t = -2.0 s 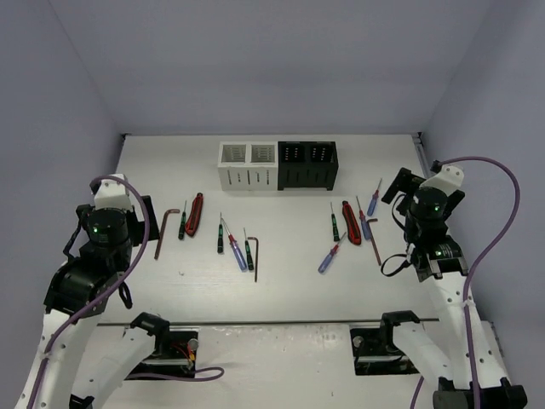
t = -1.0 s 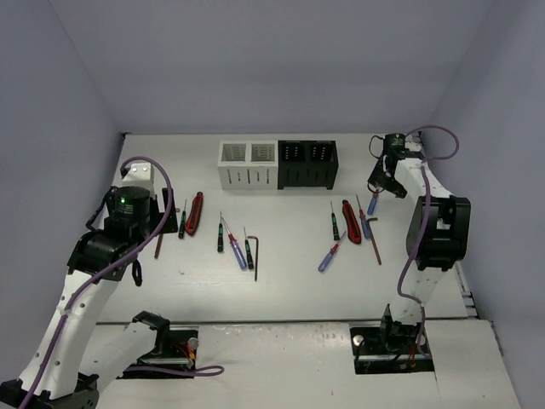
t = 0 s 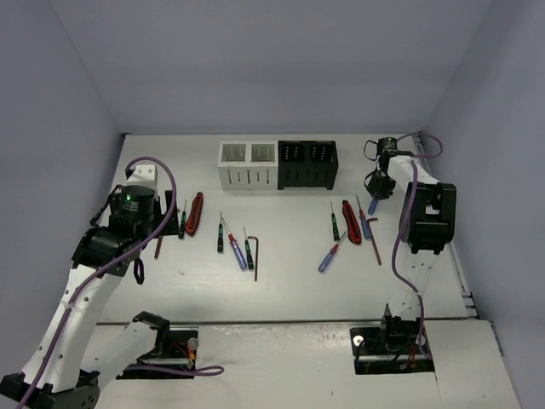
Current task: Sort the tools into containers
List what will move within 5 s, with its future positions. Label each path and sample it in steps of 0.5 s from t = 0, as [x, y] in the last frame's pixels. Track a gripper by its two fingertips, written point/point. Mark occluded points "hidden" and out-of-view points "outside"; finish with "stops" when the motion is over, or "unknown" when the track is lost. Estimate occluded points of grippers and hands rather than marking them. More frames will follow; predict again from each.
small blue-handled screwdriver: [376, 199] [377, 179] [350, 123] [331, 125] [318, 142] [316, 154] stops
robot's left gripper: [139, 220]/[170, 218] [137, 222]/[168, 220] [135, 222]/[166, 219] [134, 222]/[165, 219] [126, 225]/[158, 221] [125, 226]/[158, 221] [130, 218]/[162, 215] [148, 217]/[178, 216] [155, 217]/[185, 217] [158, 219]/[187, 220] [158, 221]/[187, 221]
robot's right gripper: [374, 197]/[378, 199] [376, 182]/[378, 182] [357, 103]/[360, 103] [321, 126]/[323, 126] [315, 145]/[317, 145] [316, 154]/[329, 152] [337, 154]/[352, 153] [358, 213]/[369, 215] [358, 213]/[366, 214] [359, 217]/[367, 218] [360, 220]/[366, 221]

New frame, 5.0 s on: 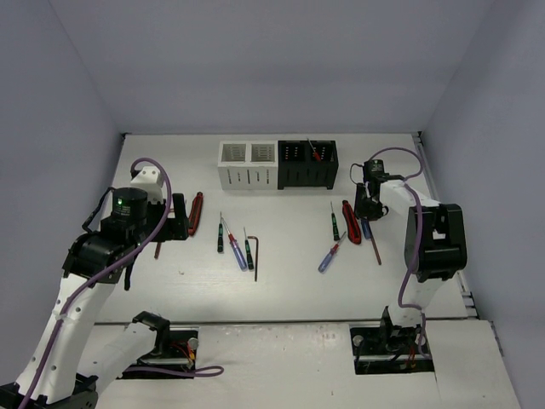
blue-handled screwdriver: [364, 220] [363, 220] [363, 178] [344, 128] [321, 131] [313, 138] hidden [323, 153] stops
robot's right gripper: [360, 219]/[366, 220] [361, 223]/[364, 223] [362, 188]/[365, 189] [339, 124]/[342, 123] [315, 135]/[318, 135] [310, 142]/[313, 142] [310, 150]/[322, 147] [339, 176]/[359, 182] [331, 240]/[347, 249] [330, 254]/[340, 260] [330, 252]/[333, 253]

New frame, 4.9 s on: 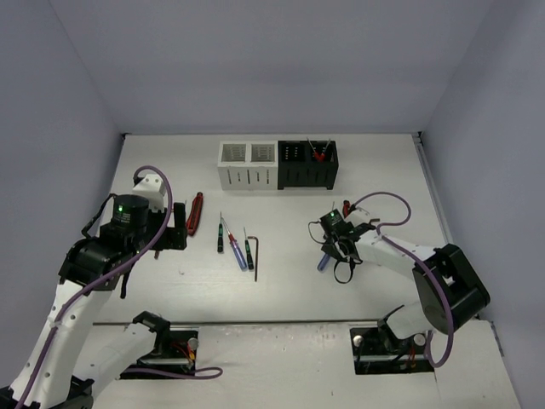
blue-handled screwdriver: [330, 253] [324, 217] [326, 151] [330, 139] [335, 141] [332, 139] [327, 140] hidden hidden hidden [329, 157]
black-green precision screwdriver: [330, 222] [313, 217] [306, 212] [304, 208] stops
robot's left gripper: [156, 228]/[186, 230] [158, 228]/[187, 230] [155, 228]/[185, 230] [152, 229]/[182, 230] [151, 228]/[182, 230] [150, 228]/[180, 230] [148, 229]/[179, 231] [148, 230]/[179, 231] [150, 231]/[180, 232] [179, 237]/[206, 232] [218, 248]/[237, 240]
robot's right gripper: [331, 252]/[333, 253] [325, 213]/[328, 214] [329, 141]/[332, 140] [328, 132]/[331, 131] [336, 128]/[339, 128] [328, 131]/[331, 131] [324, 132]/[327, 131] [321, 145]/[334, 143] [334, 123]/[353, 122] [305, 204]/[323, 202] [315, 213]/[333, 213]

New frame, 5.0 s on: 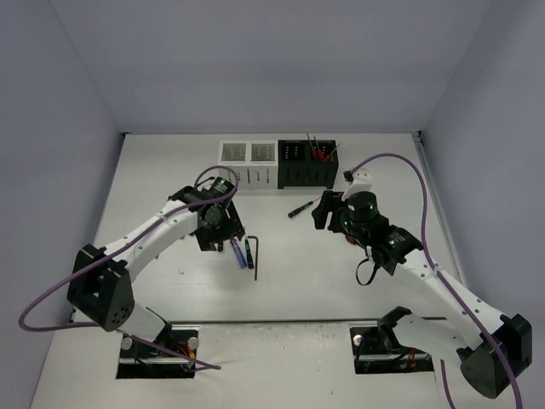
large blue-handled screwdriver: [235, 247] [235, 247] [235, 247] [235, 247] [241, 221] [252, 205] [262, 201] [268, 202] [275, 196] [314, 150] [326, 130]
robot's left gripper: [218, 248]/[237, 240] [232, 253]/[247, 246] [233, 257]/[243, 252] [238, 257]/[240, 255] [241, 234]/[244, 234] [245, 216]/[248, 218] [261, 212]/[264, 214] [265, 214]/[268, 216] [258, 205]/[278, 219] [215, 206]/[242, 212] [193, 229]/[221, 230]
robot's right gripper: [315, 213]/[333, 213] [316, 225]/[334, 224] [315, 226]/[334, 225] [316, 228]/[335, 228] [304, 213]/[321, 212] [276, 181]/[289, 178] [264, 188]/[277, 183] [267, 180]/[274, 178] [271, 175]/[271, 174] [313, 134]/[313, 134] [325, 116]/[325, 116]

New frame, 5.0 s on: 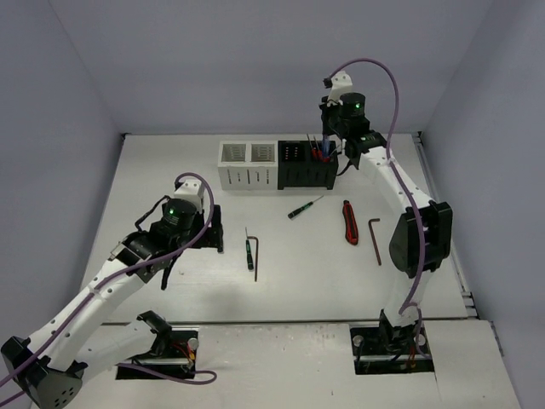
large blue-handled screwdriver: [326, 130] [327, 130] [326, 136] [324, 148] stops
black-green precision screwdriver: [221, 234] [221, 234] [221, 234] [221, 234] [221, 234] [221, 234] [221, 234] [220, 233] [217, 227] [216, 145] [236, 128]
robot's left gripper: [193, 229]/[220, 231] [193, 230]/[220, 232] [193, 230]/[220, 232] [193, 230]/[220, 231] [200, 229]/[226, 230] [217, 237]/[235, 235] [217, 236]/[230, 234] [217, 232]/[224, 232] [218, 230]/[219, 230] [213, 136]/[214, 136] [237, 125]/[238, 126]
robot's right gripper: [324, 116]/[324, 116] [324, 112]/[324, 112] [325, 118]/[325, 118] [322, 139]/[330, 136] [332, 124]/[354, 121] [339, 190]/[360, 191] [339, 198]/[360, 199] [339, 202]/[361, 203] [339, 205]/[361, 205] [338, 205]/[360, 206] [336, 209]/[358, 209]

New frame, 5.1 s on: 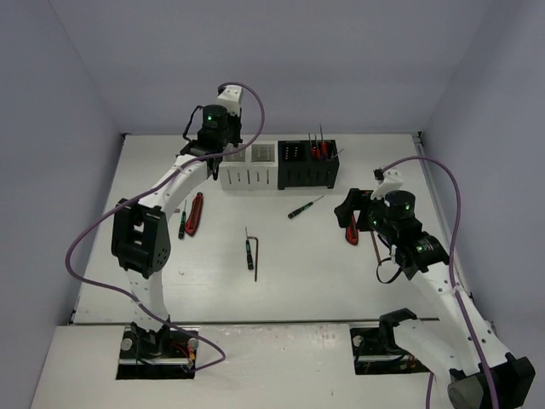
black-green precision screwdriver: [239, 127] hidden hidden [239, 157] [239, 157] [239, 157] [239, 157] [239, 157] [239, 157] hidden [239, 157]
black-green precision screwdriver: [249, 251] [249, 251] [249, 251] [249, 251] [249, 251] [244, 251] [243, 251] [242, 251] [240, 244] [237, 197] [237, 118]
robot's left gripper: [238, 125]/[239, 125] [235, 141]/[241, 142] [221, 138]/[239, 138] [237, 220]/[255, 218] [247, 249]/[256, 248] [242, 246]/[251, 245] [241, 236]/[250, 234] [237, 245]/[243, 243] [239, 248]/[240, 247] [236, 179]/[237, 178] [231, 116]/[232, 116]
robot's right gripper: [337, 210]/[359, 209] [338, 215]/[361, 215] [338, 217]/[361, 216] [335, 220]/[358, 218] stops

